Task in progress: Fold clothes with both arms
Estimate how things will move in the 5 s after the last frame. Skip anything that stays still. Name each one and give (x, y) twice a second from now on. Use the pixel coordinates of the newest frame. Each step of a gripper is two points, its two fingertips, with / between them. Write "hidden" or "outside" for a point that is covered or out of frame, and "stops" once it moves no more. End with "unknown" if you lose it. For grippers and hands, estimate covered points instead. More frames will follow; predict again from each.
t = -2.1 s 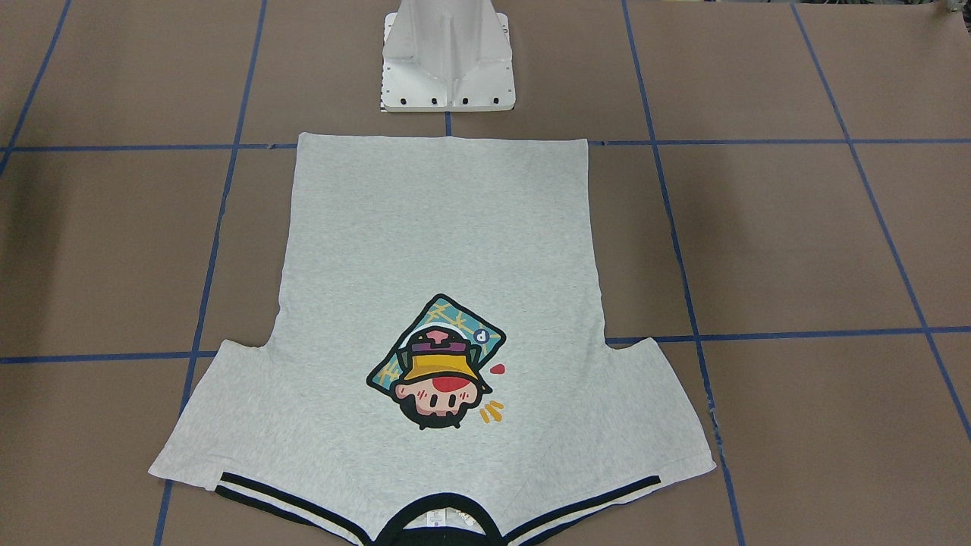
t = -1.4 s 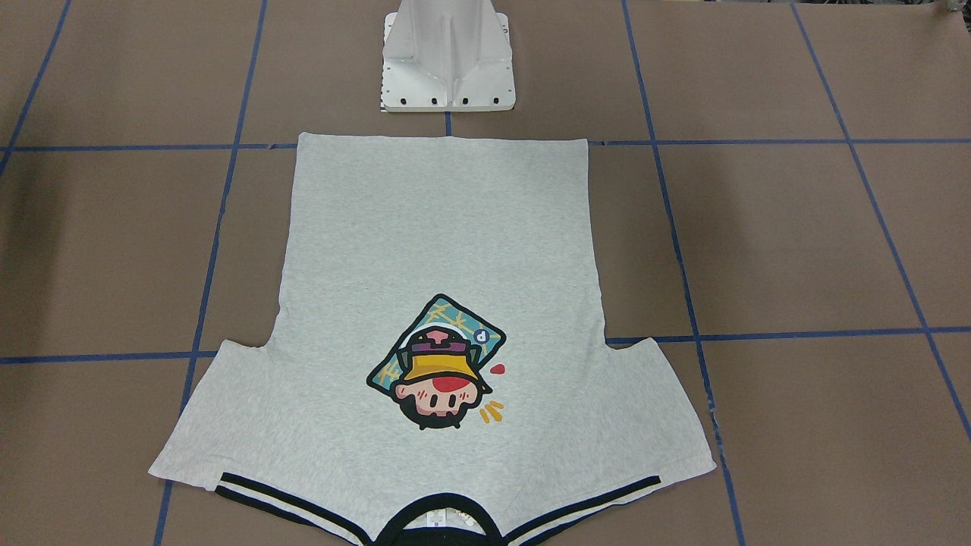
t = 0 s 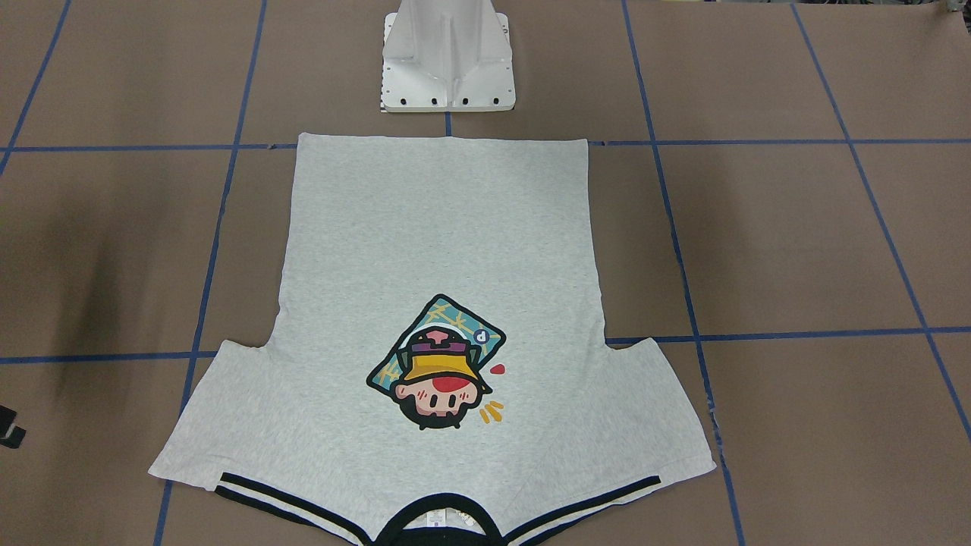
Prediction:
robot's left gripper: outside outside outside outside outside outside outside outside outside outside/(904, 327) (813, 400)/(754, 382)
robot's right gripper: (17, 439)/outside (127, 482)/(71, 472) (158, 489)/(108, 477) (175, 485)/(136, 477) (175, 466)/(171, 465) (233, 457)/(232, 457) (289, 461)/(289, 461) (306, 482)/(304, 481) (353, 462)/(303, 455) (339, 406)/(280, 404) (295, 331)/(239, 336)

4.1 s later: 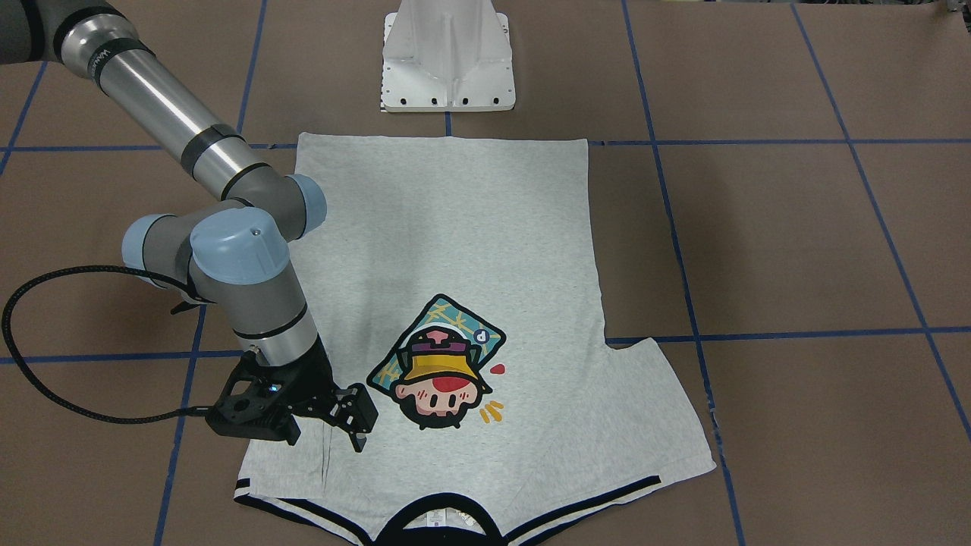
robot's left gripper: outside (931, 372)/(866, 338) (779, 413)/(722, 400) (742, 465)/(695, 462) (722, 468)/(691, 467) (712, 464)/(691, 463) (694, 466)/(693, 466) (623, 453)/(622, 453) (571, 460)/(570, 460) (568, 471)/(566, 471) (597, 396)/(560, 388)
robot's right gripper: (357, 449)/(300, 443) (325, 384)/(267, 384) (291, 321)/(235, 328) (292, 313)/(237, 321) (295, 311)/(240, 319) (298, 308)/(243, 317) (299, 307)/(243, 316) (305, 307)/(250, 316) (312, 306)/(257, 315) (313, 306)/(258, 315) (327, 290)/(277, 293)

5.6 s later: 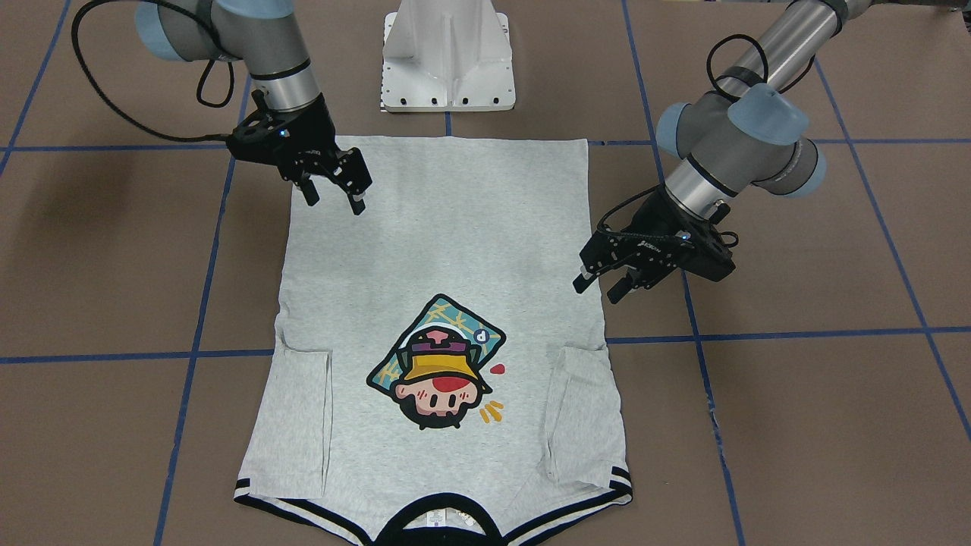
robot's left gripper: (608, 300)/(577, 290) (612, 263)/(583, 252) (613, 258)/(583, 247) (612, 257)/(582, 245) (612, 256)/(582, 244) (618, 246)/(590, 238) (598, 192)/(573, 191) (583, 155)/(555, 159) (592, 144)/(564, 153) (593, 146)/(567, 155) (582, 149)/(573, 152)
robot's right gripper: (359, 213)/(317, 204) (352, 165)/(319, 150) (334, 154)/(305, 136) (323, 150)/(296, 132) (307, 144)/(299, 139) (299, 138)/(299, 138) (304, 129)/(304, 128) stops

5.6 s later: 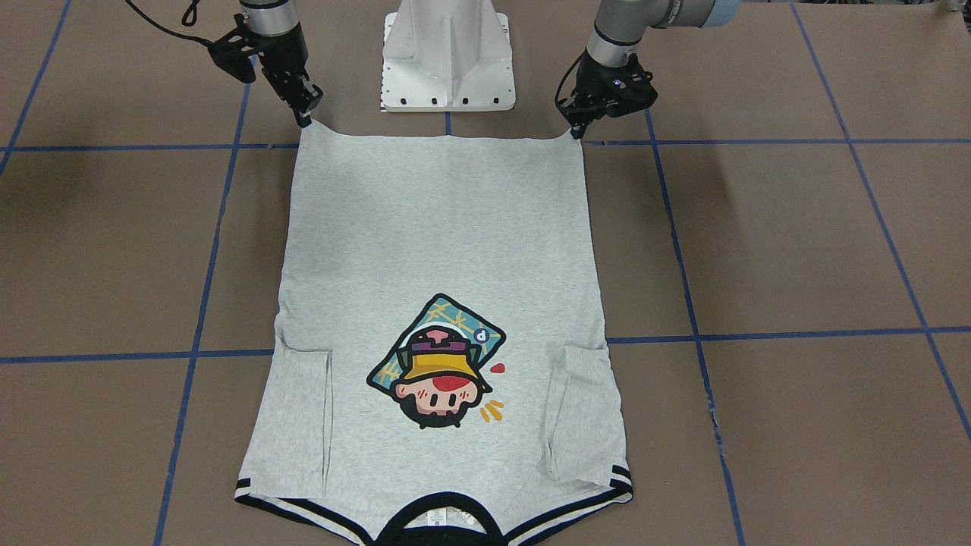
grey cartoon-print T-shirt: (439, 343) (449, 321) (457, 311) (457, 334) (458, 356) (458, 371) (458, 376) stops
robot's left gripper: (574, 137)/(574, 137) (580, 99)/(580, 99) (578, 99)/(577, 99) (600, 187)/(599, 187) (629, 297)/(628, 297) (652, 357)/(651, 357) (659, 380)/(658, 380) (658, 397)/(658, 397) (668, 400)/(650, 401) (667, 398)/(643, 399) (663, 395)/(639, 395)
robot's right gripper: (306, 127)/(306, 127) (313, 111)/(313, 111) (305, 104)/(305, 104) (280, 184)/(280, 184) (261, 305)/(260, 305) (265, 398)/(264, 397) (257, 424)/(257, 424) (266, 436)/(265, 436) (284, 436)/(268, 426) (298, 352)/(273, 339) (312, 302)/(286, 286)

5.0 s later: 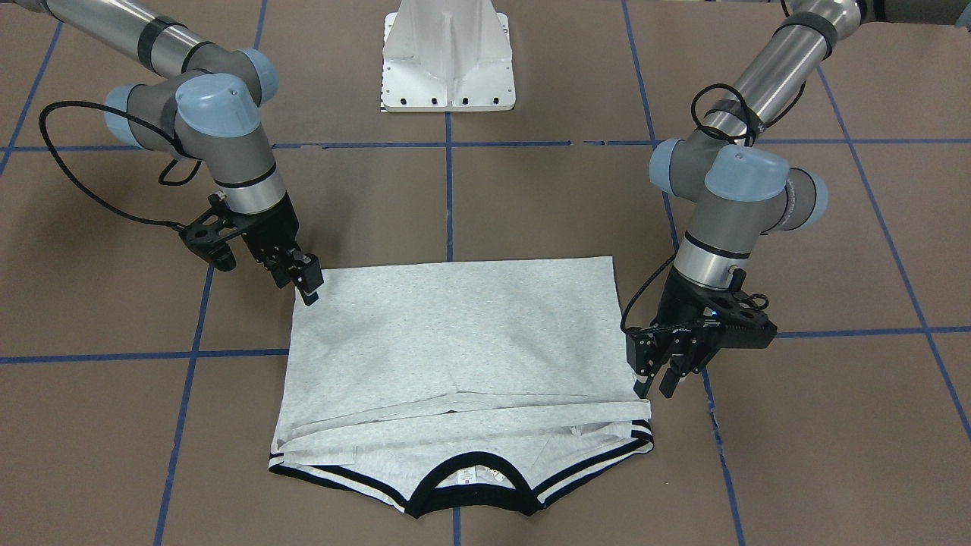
grey cartoon-print T-shirt: (458, 379) (458, 379) (458, 379) (433, 336) (408, 293) (397, 261) (391, 234) (387, 211) stops
robot's left gripper: (664, 395)/(639, 396) (663, 394)/(640, 395) (664, 394)/(640, 395) (661, 393)/(637, 394) (635, 348)/(612, 346) (612, 266)/(591, 264) (597, 208)/(569, 205) (569, 198)/(541, 201) (558, 200)/(535, 203) (555, 207)/(534, 211) (555, 213)/(537, 216)
robot's right gripper: (311, 303)/(286, 287) (317, 291)/(292, 275) (311, 287)/(300, 281) (299, 262)/(298, 262) (304, 164)/(303, 164) (315, 63)/(314, 63) (322, 77)/(297, 70) (311, 154)/(277, 143) (320, 183)/(287, 172) stops

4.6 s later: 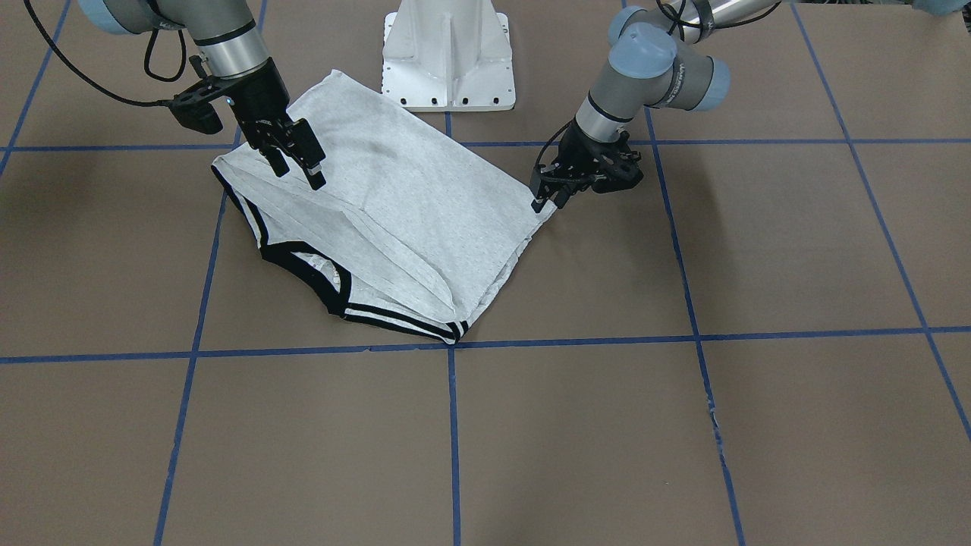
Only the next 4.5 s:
grey cartoon-print T-shirt: (387, 211) (387, 211) (387, 211) (387, 211) (397, 216) (408, 222) (422, 247) (438, 285) (454, 323) (454, 323)
robot's left gripper: (555, 208)/(534, 212) (555, 213)/(537, 216) (559, 211)/(538, 215) (561, 210)/(541, 215) (552, 212)/(551, 212) (567, 220)/(566, 220) (585, 317)/(584, 317) (570, 425)/(569, 425) (563, 444)/(553, 446) (588, 384)/(559, 386)
robot's right gripper: (320, 189)/(286, 177) (321, 189)/(287, 177) (321, 188)/(288, 177) (322, 188)/(288, 177) (322, 189)/(288, 177) (328, 188)/(295, 177) (338, 191)/(304, 180) (366, 195)/(332, 187) (374, 204)/(336, 195) (400, 207)/(349, 203)

